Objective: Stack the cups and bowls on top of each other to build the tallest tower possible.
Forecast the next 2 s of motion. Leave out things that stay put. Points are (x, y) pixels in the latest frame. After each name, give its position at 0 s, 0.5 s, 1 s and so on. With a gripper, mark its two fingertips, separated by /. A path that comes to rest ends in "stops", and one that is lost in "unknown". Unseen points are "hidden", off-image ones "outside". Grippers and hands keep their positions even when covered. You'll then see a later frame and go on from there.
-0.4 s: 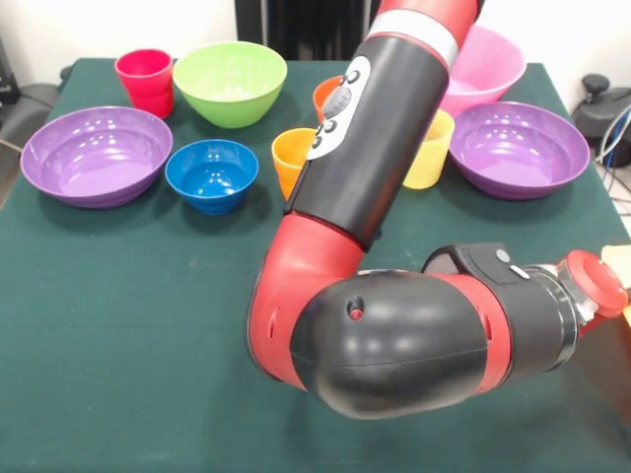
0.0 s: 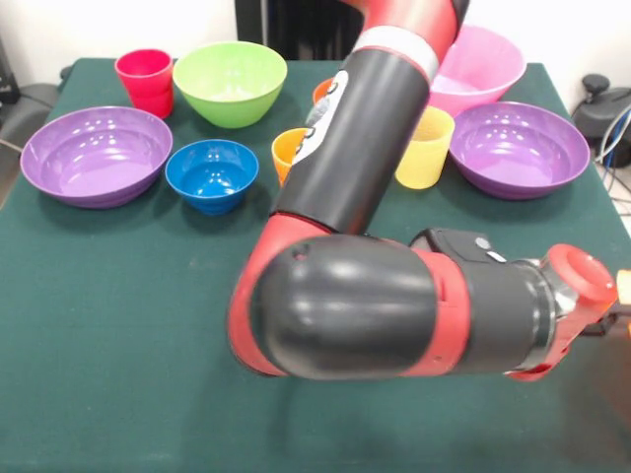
large pale orange bowl: (627, 301) (619, 370) (613, 373) (596, 374) (577, 372)
gripper: outside (611, 356)/(611, 356) (599, 359)/(599, 359) (560, 336)/(560, 336) (436, 314)/(436, 314)

